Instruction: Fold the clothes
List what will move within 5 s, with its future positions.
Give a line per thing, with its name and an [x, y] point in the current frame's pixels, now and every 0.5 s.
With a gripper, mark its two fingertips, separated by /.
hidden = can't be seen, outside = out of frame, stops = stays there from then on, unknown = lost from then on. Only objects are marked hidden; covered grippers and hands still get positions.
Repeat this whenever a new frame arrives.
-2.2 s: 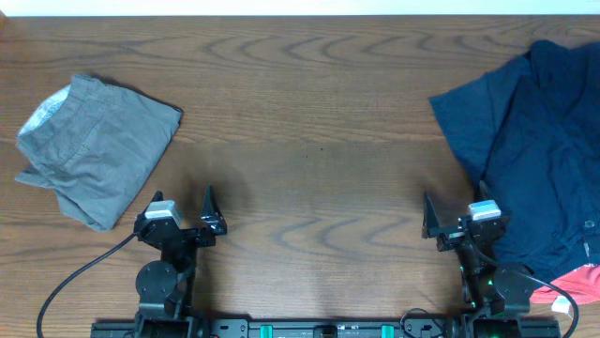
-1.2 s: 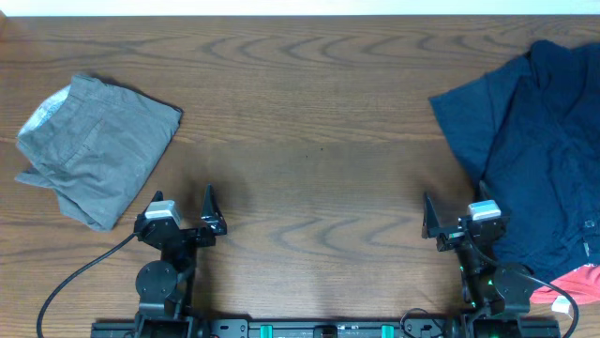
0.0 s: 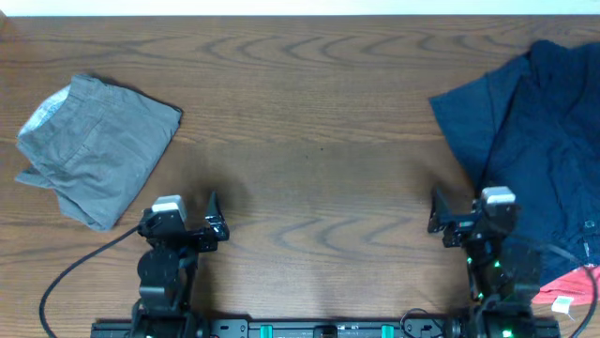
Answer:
navy blue shorts: [548, 155] [548, 155] [548, 155] [548, 155] [550, 151] [553, 146] [551, 146] [545, 146] [544, 146] [506, 123] [441, 139]
red shirt: [567, 277] [567, 277] [567, 277] [567, 277] [560, 272] [550, 267] stops
robot's left gripper: [168, 201]/[214, 194] [166, 189]/[214, 180] [179, 190]/[225, 183] stops
robot's right gripper: [436, 188]/[487, 185] [438, 163]/[488, 160] [439, 154]/[474, 152] [459, 152]/[471, 152] [480, 135]/[480, 135] [517, 81]/[517, 81] [498, 96]/[525, 98] [466, 137]/[488, 140] [473, 156]/[473, 156] [501, 71]/[501, 71] [380, 92]/[384, 91]

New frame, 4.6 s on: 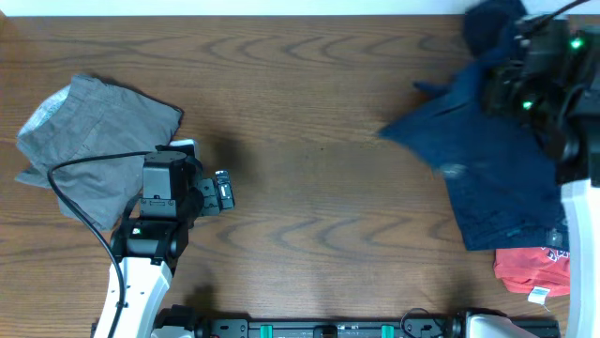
navy blue shorts: [497, 117] [435, 138] [412, 136] [412, 136] [410, 135] [326, 118] [300, 127] [293, 143] [287, 158] [281, 166] [279, 167]
robot's left gripper: [180, 186]/[225, 178] [180, 186]/[225, 178] [216, 181]/[256, 173] [280, 199]/[314, 188] [313, 192]/[314, 192] [207, 80]/[211, 78] [225, 180]/[259, 157] [275, 221]/[301, 201] [239, 259]/[239, 258] [197, 242]/[198, 241] [197, 242]/[198, 241]
robot's right gripper: [475, 70]/[475, 70] [362, 105]/[378, 98] [422, 115]/[468, 118] [445, 123]/[495, 132] [446, 127]/[495, 135] [454, 128]/[496, 136] [453, 129]/[497, 137] [453, 129]/[497, 138] [462, 132]/[488, 136] [450, 117]/[456, 118] [448, 108]/[456, 109]

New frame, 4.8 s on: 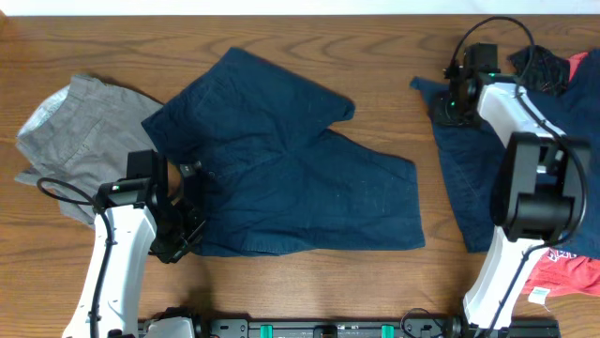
dark blue garment: [525, 161] [537, 167] [555, 184] stops
red shirt: [548, 266] [553, 271] [569, 291] stops
black patterned garment: [542, 71] [546, 75] [562, 87] stops
robot's left gripper: [197, 242]/[198, 241] [197, 240]/[197, 239] [197, 236]/[197, 235] [196, 233]/[196, 233] [195, 233]/[196, 232] [195, 239]/[196, 238] [195, 239]/[196, 238] [195, 238]/[196, 237] [189, 273]/[223, 242] [209, 284]/[234, 248] [213, 269]/[222, 254]
robot's right gripper: [438, 113]/[444, 114] [523, 132]/[535, 137] [531, 108]/[556, 124] [432, 176]/[460, 191] [397, 226]/[428, 240] [385, 232]/[408, 248] [391, 246]/[420, 267] [398, 228]/[409, 236] [407, 224]/[407, 224] stops

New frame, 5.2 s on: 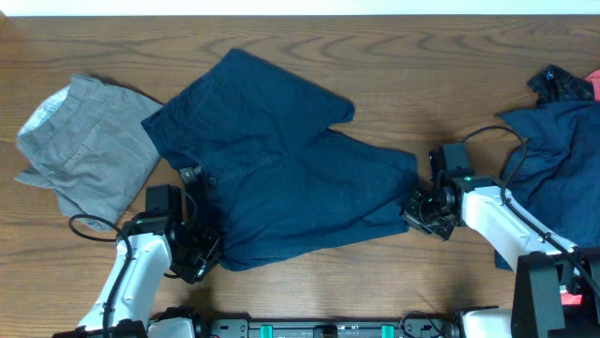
navy blue shorts: [277, 166] [302, 138] [323, 113] [330, 110] [355, 72] [379, 36] [375, 117] [353, 150] [342, 145] [332, 138] [322, 130]
robot's left gripper: [218, 258]/[219, 257] [192, 183]/[193, 182] [162, 86]/[163, 85] [164, 54]/[166, 53] outside outside [267, 149]/[268, 149] [258, 237]/[259, 237] [248, 226]/[249, 225] [222, 154]/[223, 153] [219, 116]/[223, 113]
robot's right gripper: [410, 222]/[410, 222] [430, 157]/[430, 157] [505, 79]/[505, 79] [579, 62]/[579, 62] outside outside [527, 132]/[527, 132] [505, 191]/[505, 191] [502, 158]/[502, 158] [454, 80]/[454, 80] [425, 63]/[428, 63]

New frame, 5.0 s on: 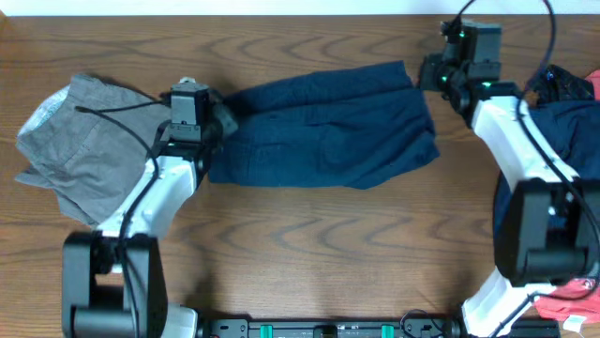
navy blue shorts: [322, 130] [322, 130] [322, 130] [322, 130] [322, 130] [324, 124] [327, 113] [326, 113] [325, 113] [322, 119] [317, 132]
robot's left gripper: [220, 112]/[223, 109] [216, 116]/[219, 113] [217, 119]/[220, 116] [223, 130]/[227, 128] [223, 131]/[227, 129] [223, 131]/[227, 129] [224, 132]/[228, 130] [224, 134]/[227, 131] [224, 136]/[227, 133] [223, 149]/[227, 147] [222, 184]/[228, 180]
robot's right gripper: [423, 61]/[425, 61] [410, 75]/[428, 77] [400, 81]/[421, 85] [397, 74]/[421, 79] [410, 82]/[414, 83] [414, 52]/[414, 52] [408, 19]/[408, 19] [378, 60]/[406, 64] [408, 65]/[421, 65] [399, 125]/[408, 125] [448, 168]/[448, 168]

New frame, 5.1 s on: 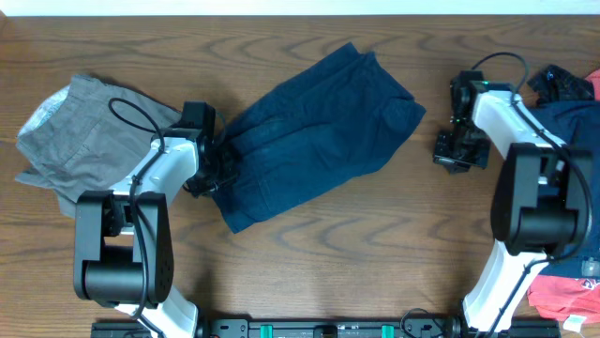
navy blue shorts: [316, 134] [313, 143] [315, 146] [324, 153] [335, 161] [328, 171] [305, 181] [289, 186] [302, 186] [314, 190] [324, 193]
robot's left gripper: [221, 190]/[229, 186] [200, 204]/[238, 182] [204, 226]/[236, 196] [211, 219]/[245, 194] [236, 198]/[247, 190] [239, 216]/[240, 216] [244, 184]/[245, 184] [239, 172]/[240, 172] [252, 158]/[253, 157] [325, 162]/[326, 162] [305, 136]/[320, 131]
robot's right gripper: [454, 170]/[455, 170] [408, 101]/[414, 100] [383, 119]/[394, 118] [418, 163]/[421, 163] [429, 152]/[437, 153] [361, 174]/[361, 174] [278, 222]/[280, 220] [283, 203]/[289, 198] [355, 173]/[360, 172] [356, 184]/[360, 183] [393, 167]/[397, 167]

